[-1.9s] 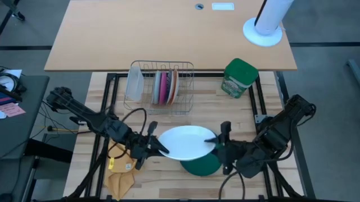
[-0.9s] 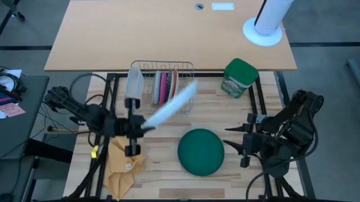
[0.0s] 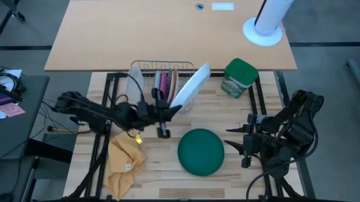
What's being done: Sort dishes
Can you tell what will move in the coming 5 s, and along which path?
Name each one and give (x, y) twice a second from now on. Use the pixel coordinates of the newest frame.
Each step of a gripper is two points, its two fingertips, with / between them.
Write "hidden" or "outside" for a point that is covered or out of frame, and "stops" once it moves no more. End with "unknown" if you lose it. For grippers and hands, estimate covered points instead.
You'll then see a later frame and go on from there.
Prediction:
white plate: (190, 88) (192, 84) (187, 82) (186, 82) (188, 84) (185, 82) stops
robot's left gripper: (178, 102)/(178, 102) (190, 97)/(190, 97) (192, 89)/(192, 89) (189, 89)/(189, 89) (192, 91)/(192, 91) (189, 88)/(189, 88) (189, 86)/(189, 86) stops

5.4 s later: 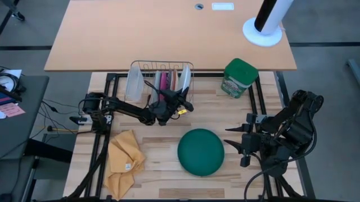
clear plastic container: (134, 84) (134, 84) (134, 84) (134, 84) (134, 84) (134, 84) (134, 84) (134, 84) (134, 84) (134, 86) (132, 91)

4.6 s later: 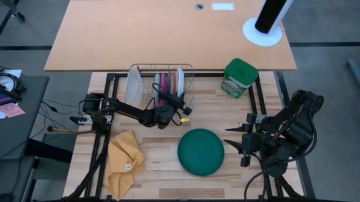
white plate: (179, 85) (179, 86) (177, 87) (176, 88) (175, 88) (170, 91) stops
robot's left gripper: (182, 89)/(184, 91) (182, 88)/(186, 90) (176, 87)/(182, 90) (175, 88)/(181, 93) (174, 88)/(182, 93) (172, 85)/(183, 93) (172, 85)/(184, 93) (165, 85)/(179, 92) (153, 87)/(165, 98) (160, 102)/(166, 117) (167, 119)/(170, 133)
robot's right gripper: (224, 139)/(226, 130) (224, 139)/(226, 130) (224, 139)/(226, 129) (224, 139)/(226, 129) (224, 139)/(226, 130) (224, 140)/(226, 130) (224, 140)/(226, 130) (224, 140)/(226, 131) (224, 140)/(226, 131) (222, 139)/(224, 130) (217, 144)/(221, 136)

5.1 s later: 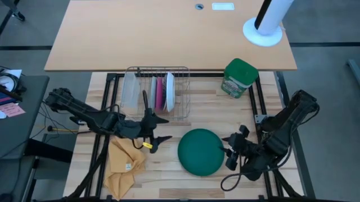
dark green plate: (201, 152) (201, 152) (201, 152) (201, 152) (201, 152) (201, 152) (202, 154) (202, 157) (201, 147) (199, 137) (199, 136)
robot's left gripper: (168, 120)/(171, 135) (172, 127)/(174, 142) (172, 130)/(173, 146) (170, 132)/(171, 146) (169, 132)/(171, 146) (169, 129)/(171, 144) (159, 124)/(161, 141) (152, 126)/(154, 144) (150, 120)/(154, 137) (142, 106)/(151, 121) (143, 103)/(153, 117)
robot's right gripper: (218, 145)/(221, 138) (221, 145)/(226, 140) (215, 141)/(220, 136) (216, 138)/(222, 134) (214, 140)/(219, 135) (217, 139)/(221, 136) (218, 140)/(218, 140) (213, 139)/(213, 139) (211, 132)/(211, 132) (213, 111)/(213, 111) (213, 114)/(213, 114)

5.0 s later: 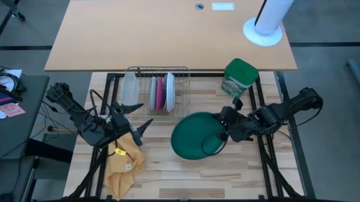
dark green plate: (199, 136) (198, 131) (198, 134) (196, 131) (196, 126) (196, 126) (196, 125) (196, 122) (194, 120) (192, 118) (188, 122)
robot's left gripper: (143, 103)/(153, 117) (149, 112)/(156, 127) (158, 120)/(161, 136) (158, 111)/(163, 127) (158, 111)/(163, 126) (162, 106)/(168, 120) (169, 113)/(174, 127) (172, 107)/(178, 119) (174, 107)/(176, 110) (173, 107)/(173, 107) (170, 110)/(170, 110)
robot's right gripper: (213, 114)/(213, 114) (212, 111)/(212, 111) (212, 115)/(212, 114) (212, 112)/(212, 112) (213, 107)/(213, 107) (213, 106)/(213, 106) (213, 106)/(213, 106) (214, 106)/(214, 106) (214, 103)/(215, 103) (213, 108)/(216, 105) (214, 116)/(220, 107)

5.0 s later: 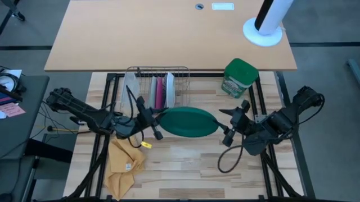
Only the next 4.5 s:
dark green plate: (188, 122) (179, 137) (178, 135) (177, 136) (168, 163) (154, 188) (152, 181) (159, 168) (159, 172) (168, 155)
robot's left gripper: (170, 110)/(170, 110) (166, 121)/(166, 122) (160, 124)/(161, 124) (156, 118)/(156, 119) (154, 129)/(154, 129) (137, 191)/(137, 191) (138, 192)/(138, 192) (149, 175)/(149, 175) (142, 190)/(142, 190) (157, 162)/(157, 162)
robot's right gripper: (214, 116)/(220, 107) (221, 125)/(225, 115) (223, 129)/(227, 118) (225, 132)/(228, 121) stops

